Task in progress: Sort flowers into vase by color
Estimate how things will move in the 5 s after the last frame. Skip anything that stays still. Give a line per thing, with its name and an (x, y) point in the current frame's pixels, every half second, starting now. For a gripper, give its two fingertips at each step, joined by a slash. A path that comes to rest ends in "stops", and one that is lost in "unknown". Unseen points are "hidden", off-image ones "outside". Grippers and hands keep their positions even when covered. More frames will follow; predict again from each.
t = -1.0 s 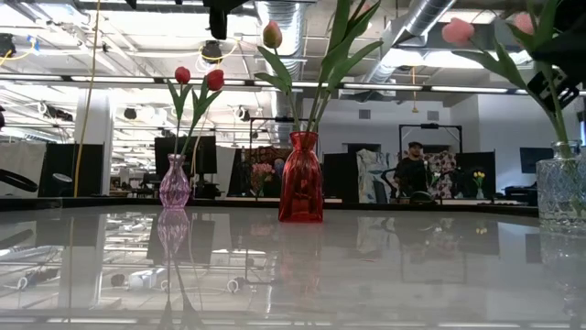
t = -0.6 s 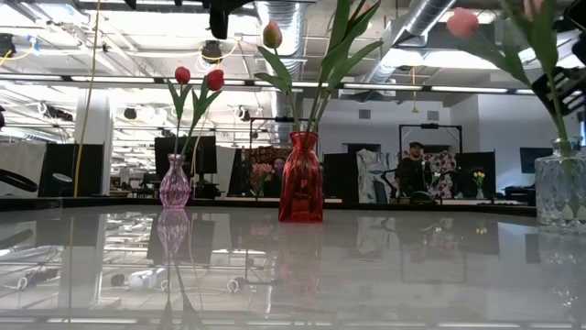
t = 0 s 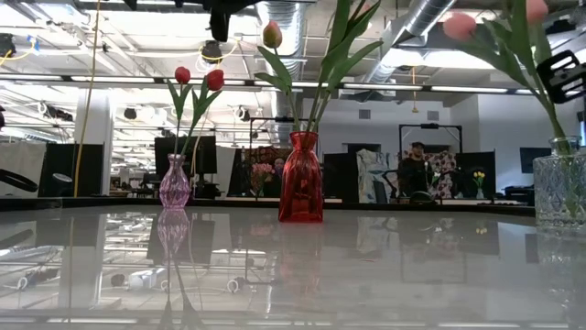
pink tulip: (528, 48) (527, 48) (527, 49) (527, 49) (526, 50) (522, 51) (517, 56) (511, 60) (508, 63) stops
robot's left gripper: outside outside (262, 19)/(262, 19) (233, 65)/(233, 65) (201, 87)/(201, 87) (199, 93)/(199, 93) (193, 80)/(193, 80) (186, 122)/(186, 122) (187, 132)/(187, 132) (183, 141)/(183, 141) (166, 165)/(166, 165)

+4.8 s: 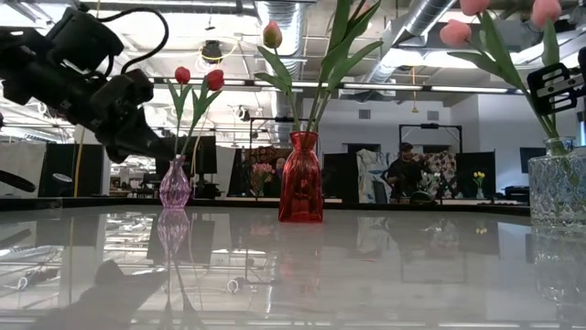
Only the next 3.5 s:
robot's left gripper: (174, 155)/(174, 155) (154, 156)/(154, 156) (157, 114)/(157, 114) (155, 126)/(155, 126) stops

